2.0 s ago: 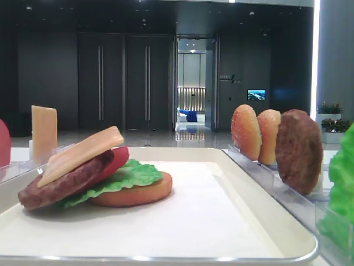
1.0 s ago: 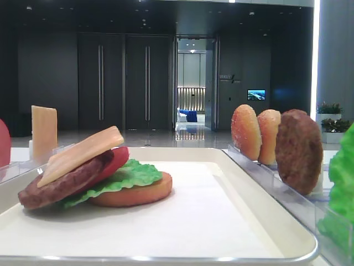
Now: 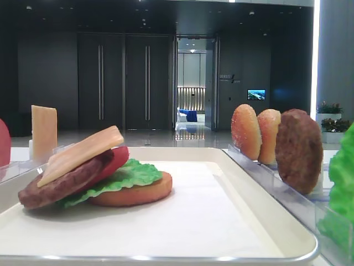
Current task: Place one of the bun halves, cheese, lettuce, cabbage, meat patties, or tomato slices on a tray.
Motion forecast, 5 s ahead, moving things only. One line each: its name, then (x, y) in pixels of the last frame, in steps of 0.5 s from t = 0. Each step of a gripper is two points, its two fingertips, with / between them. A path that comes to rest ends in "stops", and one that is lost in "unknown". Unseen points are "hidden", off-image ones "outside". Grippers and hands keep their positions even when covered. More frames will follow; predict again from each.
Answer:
sesame top bun: (246, 132) (246, 132) (246, 132) (246, 132) (246, 132) (246, 132) (246, 132) (246, 132) (244, 125) (241, 110) (212, 70)
robot's right gripper: outside outside (346, 60)/outside (254, 47)/(282, 50) (220, 61)/(247, 65) (214, 90)/(240, 92) (218, 101)/(243, 101) (220, 106)/(245, 107) (232, 107)/(241, 107) (228, 84)/(237, 85) (203, 39)/(211, 42)

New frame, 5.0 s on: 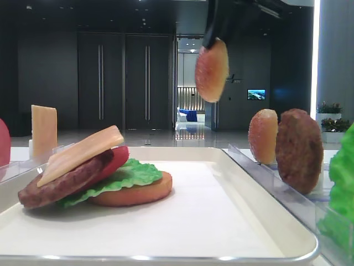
sesame top bun: (212, 70) (168, 53) (125, 44) (59, 44) (46, 91) (53, 96) (59, 100) (65, 106) (68, 120) (86, 127) (103, 133)
yellow cheese slice: (81, 155) (81, 155) (81, 155) (81, 155) (81, 155) (81, 155) (81, 155) (81, 155) (81, 155) (86, 155) (91, 155)
brown meat patty: (66, 180) (66, 180) (66, 180) (66, 180) (66, 180) (66, 180) (66, 180) (66, 180) (66, 181) (68, 176) (71, 172)
robot's right gripper: (203, 39)/(211, 42) (156, 4)/(165, 12) outside outside (23, 31)/(35, 40) (41, 40)/(53, 48) (45, 41)/(56, 49) (43, 51)/(54, 59) (52, 60)/(62, 68) (85, 61)/(94, 68) (105, 75)/(121, 86)

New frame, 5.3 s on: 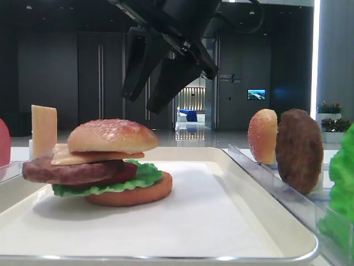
robot's right gripper: (113, 81)/(133, 93) (121, 81)/(146, 96) (190, 15)/(214, 22) (326, 31)/(350, 31) outside stops

